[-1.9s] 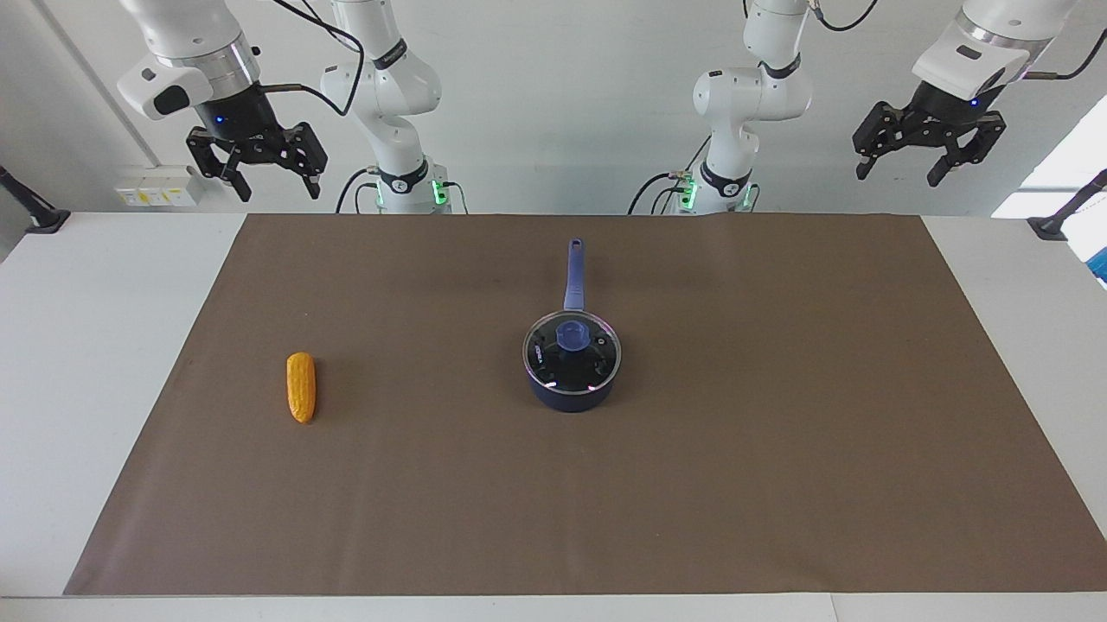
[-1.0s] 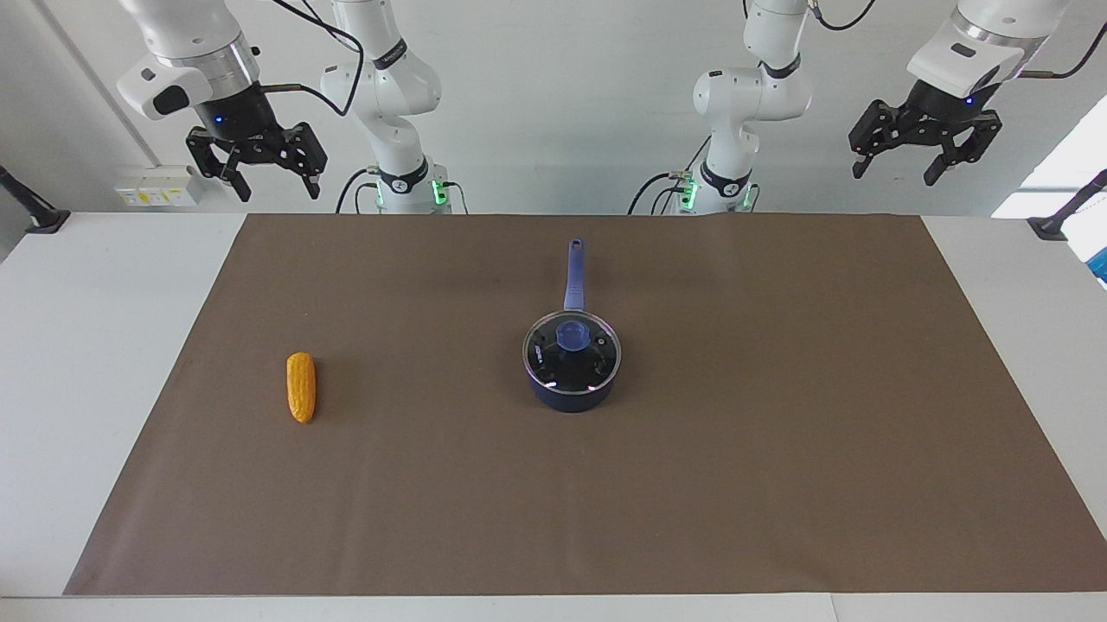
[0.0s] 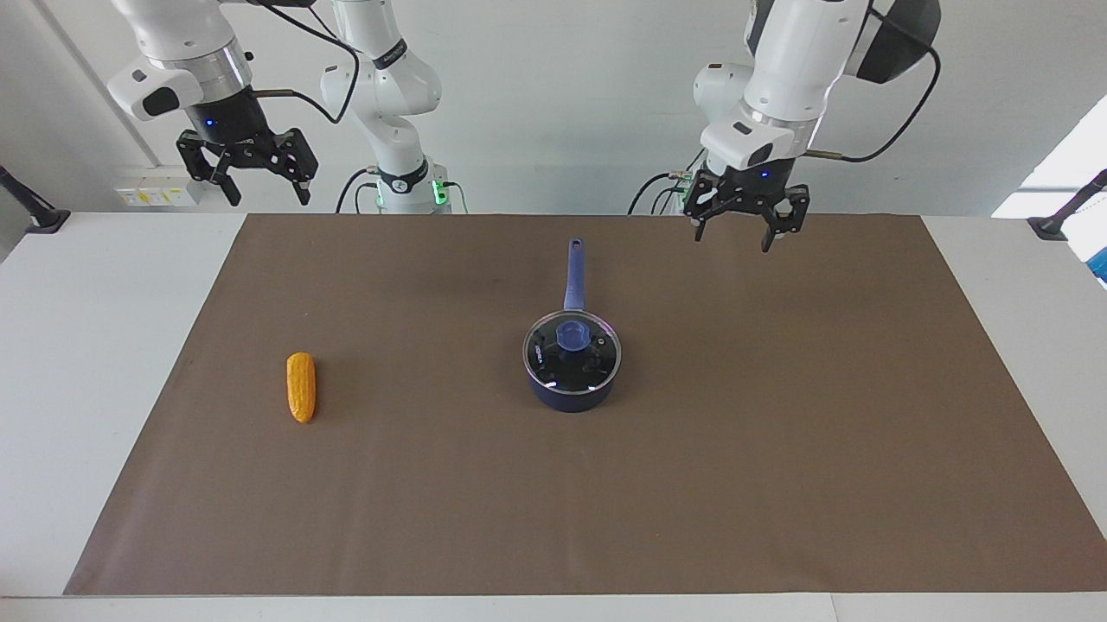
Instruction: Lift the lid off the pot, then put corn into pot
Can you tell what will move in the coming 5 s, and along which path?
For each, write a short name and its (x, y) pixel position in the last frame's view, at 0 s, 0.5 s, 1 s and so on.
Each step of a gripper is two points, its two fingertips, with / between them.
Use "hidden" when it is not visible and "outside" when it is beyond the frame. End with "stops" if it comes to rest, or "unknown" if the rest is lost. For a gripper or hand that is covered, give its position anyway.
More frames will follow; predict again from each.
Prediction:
yellow corn cob: (301, 387) (301, 387) (301, 387) (301, 387) (301, 387) (301, 387) (300, 388) (285, 389) (273, 365) (334, 343) (431, 335)
glass lid with blue knob: (573, 351) (573, 351) (573, 351) (573, 351) (573, 351) (573, 351) (574, 351) (574, 349) (613, 337) (686, 334) (760, 347)
robot's left gripper: (705, 237)/(767, 246) (614, 290)/(670, 296) (563, 315)/(615, 317) (551, 332)/(602, 332) (550, 337)/(600, 336) (550, 341)/(599, 339) (558, 344)/(589, 343) (558, 343)/(590, 342) (583, 323)/(616, 322) (682, 316)/(717, 318) (749, 336)/(782, 342)
robot's right gripper: (239, 201)/(304, 200) (222, 220)/(284, 222) (235, 282)/(294, 284) (250, 352)/(307, 351) (275, 369)/(327, 361) (270, 382)/(320, 372) (286, 389)/(319, 382) (279, 391)/(301, 388) (259, 359)/(282, 360) (318, 333)/(340, 337) (443, 325)/(462, 332)

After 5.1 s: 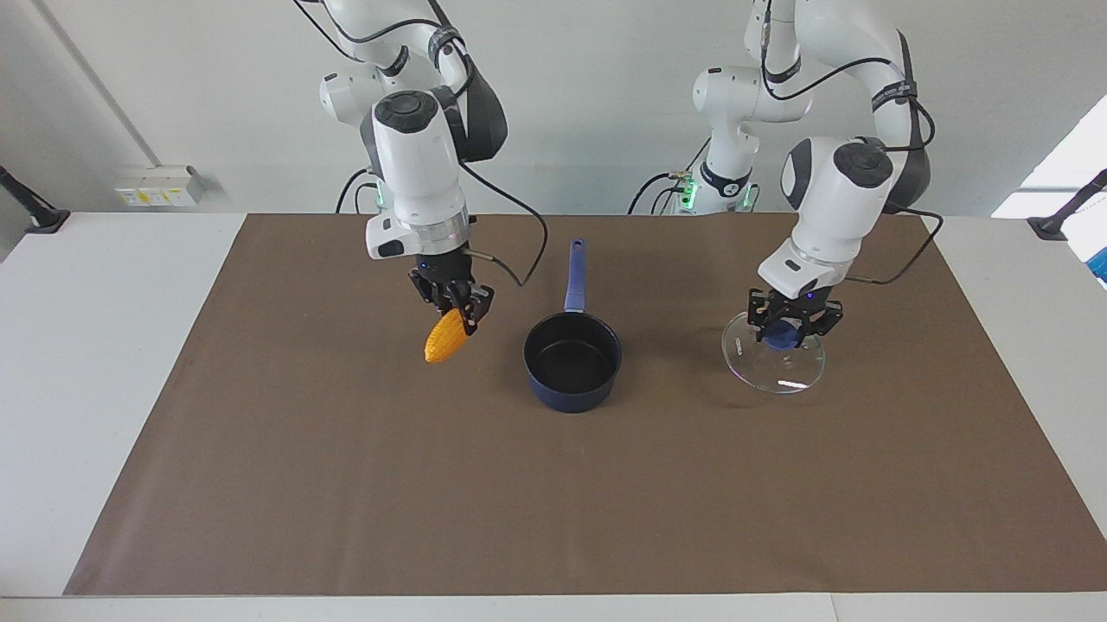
yellow corn cob: (448, 333) (513, 332) (553, 345) (569, 353) (566, 356) (569, 358) (576, 363) stops
glass lid with blue knob: (773, 351) (813, 356) (813, 372) stops
robot's left gripper: (762, 340)/(796, 345) (805, 345)/(837, 352) (805, 363)/(835, 369) (803, 364)/(833, 370) (791, 354)/(840, 366) (815, 308)/(874, 316) (833, 221)/(901, 226) (849, 194)/(919, 198) (864, 193)/(935, 198) stops
robot's right gripper: (452, 324)/(470, 332) (517, 323)/(534, 334) (558, 338)/(574, 350) (570, 346)/(587, 354) (559, 350)/(579, 354) (561, 352)/(581, 354) (567, 360)/(587, 361) (554, 355)/(601, 357) (532, 345)/(584, 348) (421, 315)/(476, 321) (336, 270)/(393, 270)

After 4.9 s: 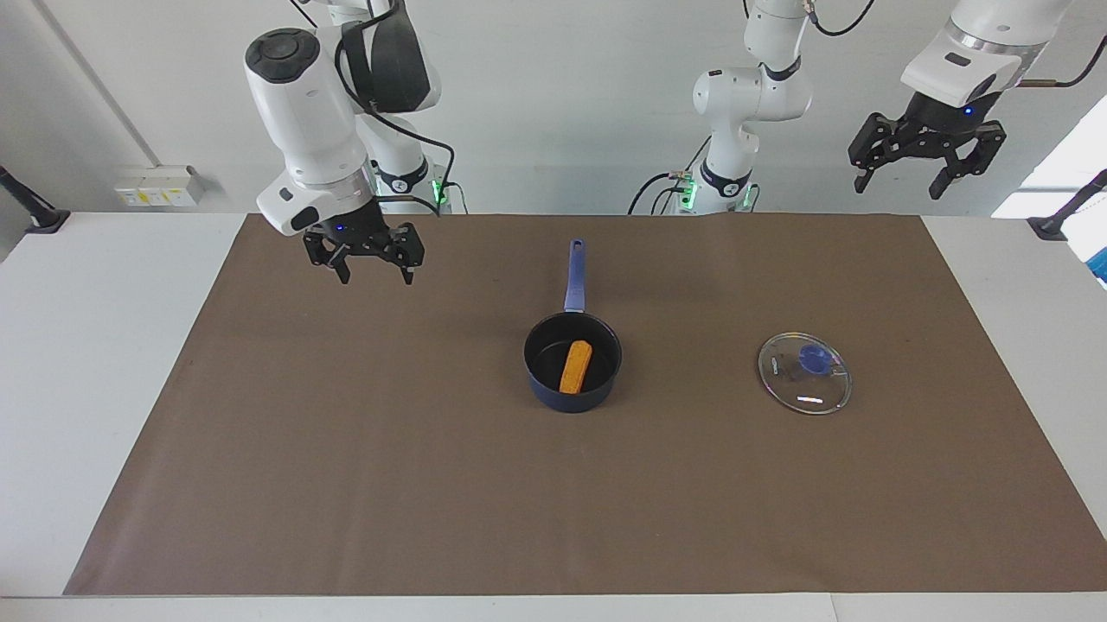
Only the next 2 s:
robot's right gripper: (349, 280)/(407, 281) (288, 267)/(345, 266) (262, 234)/(323, 235) (246, 181)/(310, 182) (245, 182)/(309, 183)

